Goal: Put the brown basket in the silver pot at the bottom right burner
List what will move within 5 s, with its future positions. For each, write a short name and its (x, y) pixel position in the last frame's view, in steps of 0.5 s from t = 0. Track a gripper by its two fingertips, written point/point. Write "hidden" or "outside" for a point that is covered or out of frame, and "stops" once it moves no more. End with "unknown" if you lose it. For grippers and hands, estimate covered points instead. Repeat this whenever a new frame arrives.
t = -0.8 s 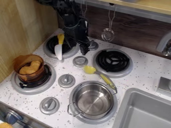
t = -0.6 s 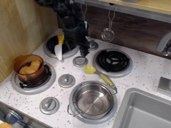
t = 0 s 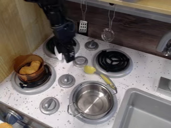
brown translucent basket: (29, 68) (29, 68) (29, 68) (29, 68) (29, 68) (31, 68) (34, 68) (40, 69) (60, 74) (80, 79) (88, 88)
toy chicken wing: (30, 68) (30, 68) (30, 68) (30, 68) (30, 68) (32, 68) (35, 68) (41, 69) (60, 74) (80, 79) (87, 88)
black robot gripper: (69, 62)/(59, 53) (50, 69)/(40, 58) (37, 76)/(29, 65) (34, 83)/(26, 70) (37, 88)/(29, 74) (39, 87)/(32, 75) (41, 84)/(34, 76) (47, 82)/(41, 77) (73, 88)/(65, 84) (99, 95)/(89, 90) (109, 107)/(98, 100)

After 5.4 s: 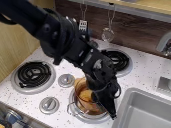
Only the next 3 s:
brown translucent basket: (91, 95) (92, 96) (93, 98) stops
toy chicken wing: (91, 95) (92, 96) (91, 99) stops
black robot gripper: (114, 118)/(103, 109) (115, 119)/(103, 110) (111, 117)/(101, 111) (108, 101)/(96, 91) (104, 85)/(90, 71) (77, 78)/(65, 66) (50, 71)/(40, 60)

